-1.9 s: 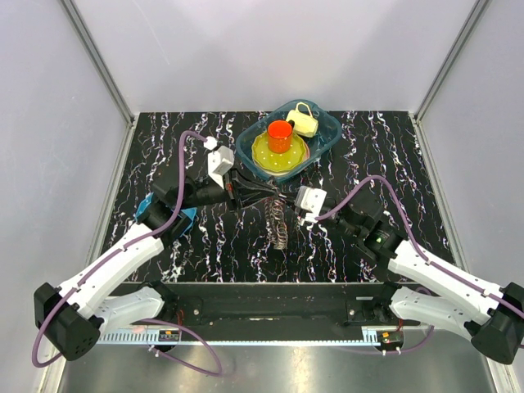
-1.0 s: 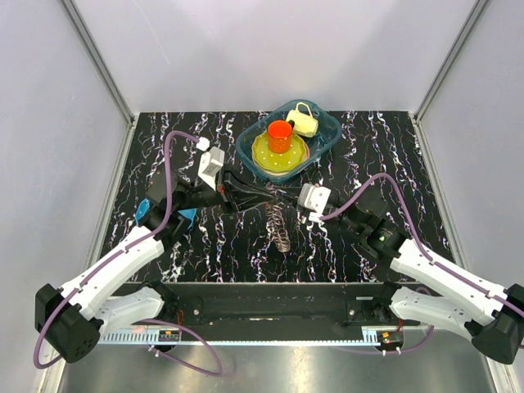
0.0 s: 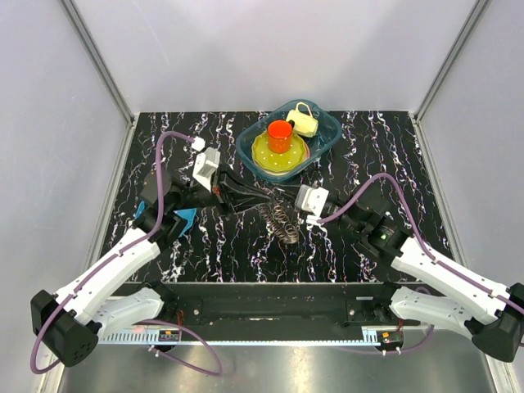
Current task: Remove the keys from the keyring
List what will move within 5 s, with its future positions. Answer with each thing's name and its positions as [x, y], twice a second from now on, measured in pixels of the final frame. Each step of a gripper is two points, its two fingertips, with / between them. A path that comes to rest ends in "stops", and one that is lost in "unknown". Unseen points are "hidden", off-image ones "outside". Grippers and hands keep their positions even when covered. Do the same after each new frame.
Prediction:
left gripper: [271, 196]/[271, 200] [269, 195]/[269, 198] [269, 196]/[269, 200] [269, 196]/[269, 199] [268, 196]/[268, 199] [267, 196]/[267, 200] [266, 200]/[266, 204] [266, 201]/[266, 205] [266, 202]/[266, 206] [266, 204]/[266, 207] [271, 208]/[271, 211]
right gripper: [274, 186]/[273, 190] [273, 187]/[273, 192] [273, 188]/[273, 192] [273, 189]/[273, 193] [273, 189]/[273, 193] [272, 188]/[272, 192] [270, 188]/[270, 193] [268, 188]/[270, 194] [268, 191]/[269, 196] [268, 194]/[268, 198] [271, 196]/[271, 200]

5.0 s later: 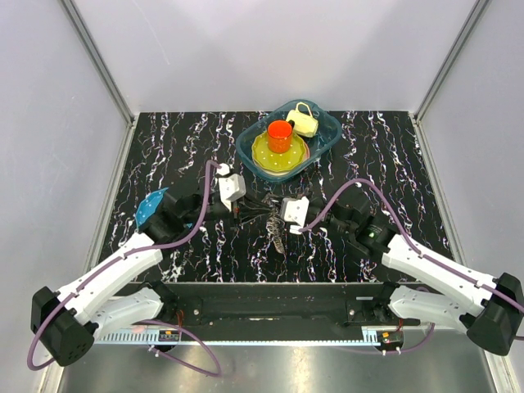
large metal keyring with many small rings: [275, 225] [278, 231] [281, 231] [284, 232] [286, 233] [285, 233] [285, 230] [284, 230] [284, 228] [280, 225] [271, 224]
blue-headed key: hidden hidden hidden hidden hidden [283, 202] [283, 198] [282, 195] [280, 199] [275, 198] [265, 196]
left gripper: [272, 208]/[272, 211] [277, 211]/[277, 214] [280, 212]/[280, 215] [283, 212]/[283, 216] [285, 213]/[285, 216] [285, 211]/[285, 214] [286, 210]/[286, 213] [286, 210]/[286, 213] [285, 209]/[285, 212] [280, 207]/[280, 210] [270, 205]/[270, 208]
right gripper: [271, 196]/[271, 201] [274, 197]/[274, 201] [277, 197]/[277, 201] [278, 197]/[278, 201] [280, 196]/[280, 201] [281, 195]/[281, 200] [283, 189]/[283, 197] [280, 179]/[284, 188] [286, 170]/[289, 179] [300, 172]/[297, 179] [286, 185]/[285, 191]

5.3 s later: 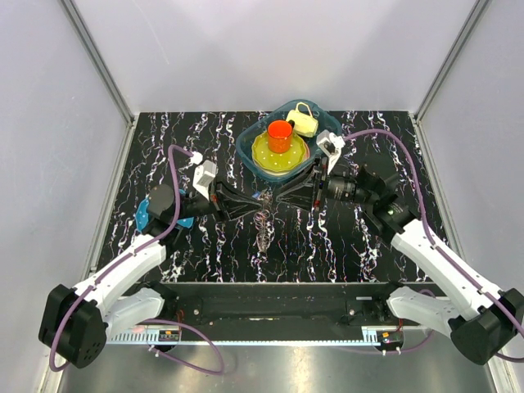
blue-headed key: [257, 195] [259, 196] [258, 196] [258, 195] [258, 195] [259, 195] [259, 197] [259, 197] [259, 197] [259, 197] [263, 205]
left gripper: [263, 203]/[263, 206] [264, 205]/[264, 208] [264, 204]/[264, 208] [263, 203]/[263, 206] [263, 203]/[263, 206] [263, 203]/[263, 206] [264, 205]/[264, 208] [264, 205]/[264, 209] [264, 205]/[264, 208] [264, 205]/[264, 210] [254, 194]/[257, 208]
right gripper: [277, 195]/[277, 199] [271, 199]/[271, 204] [268, 201]/[268, 205] [265, 201]/[265, 205] [265, 201]/[265, 205] [265, 201]/[265, 205] [268, 203]/[269, 208] [266, 200]/[267, 205] [264, 200]/[265, 204] [263, 200]/[264, 204] [268, 205]/[269, 209]

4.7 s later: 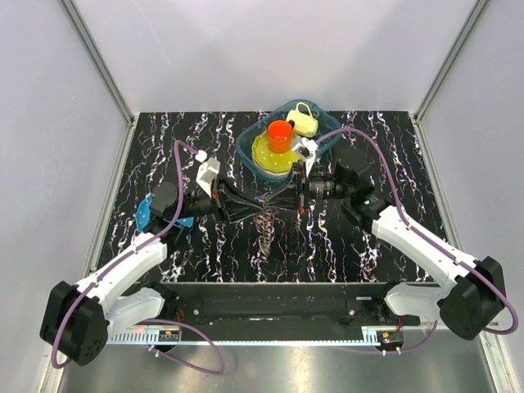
large metal keyring with many small rings: [264, 228] [271, 235] [271, 241] [269, 238] [271, 237] [270, 236] [268, 234] [269, 229] [271, 223] [273, 217] [274, 212]
blue-headed key: [259, 197] [266, 211] [268, 221] [269, 223] [267, 218] [265, 213] [262, 208] [261, 205] [263, 203] stops
left gripper: [264, 205]/[264, 211] [249, 189]/[254, 208] [255, 199]/[256, 220] [267, 205]/[267, 227] [268, 204]/[268, 222] [266, 204]/[267, 217] [264, 203]/[266, 213] [264, 201]/[266, 210] [265, 200]/[266, 207] stops
right gripper: [263, 200]/[264, 205] [271, 208]/[272, 212] [273, 214]/[273, 219] [272, 213]/[273, 217] [271, 211]/[272, 215] [269, 209]/[270, 214] [269, 205]/[269, 209] [270, 200]/[271, 204] [272, 196]/[273, 200] [275, 192]/[275, 196] [277, 189]/[277, 193]

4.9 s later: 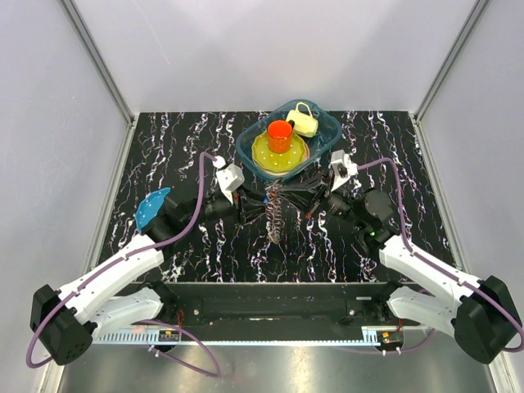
large metal keyring with many small rings: [274, 212] [276, 213] [278, 209] [282, 203] [299, 203] [334, 210] [358, 211] [368, 199] [363, 209] stops
blue-headed key: [266, 200] [270, 204] [273, 211] [273, 215] [261, 210] [242, 202] [233, 199] [232, 195] [232, 197] [232, 208] [230, 209]
left gripper: [268, 197]/[268, 204] [271, 201]/[271, 208] [275, 205]/[274, 212] [275, 208]/[274, 214] [264, 204]/[262, 210] [244, 197]/[242, 203] [235, 193]/[233, 200] [234, 189]/[232, 197] [234, 190]/[231, 198] [235, 202]/[230, 208] [217, 163]/[235, 185]
right gripper: [278, 189]/[278, 193] [276, 187]/[276, 191] [277, 186]/[278, 190] [285, 181]/[286, 186] [306, 180]/[306, 185] [339, 190]/[338, 195] [358, 196]/[356, 202] [361, 187]/[358, 197] [356, 185]/[348, 204] [360, 168]/[348, 196] [371, 157]/[351, 188]

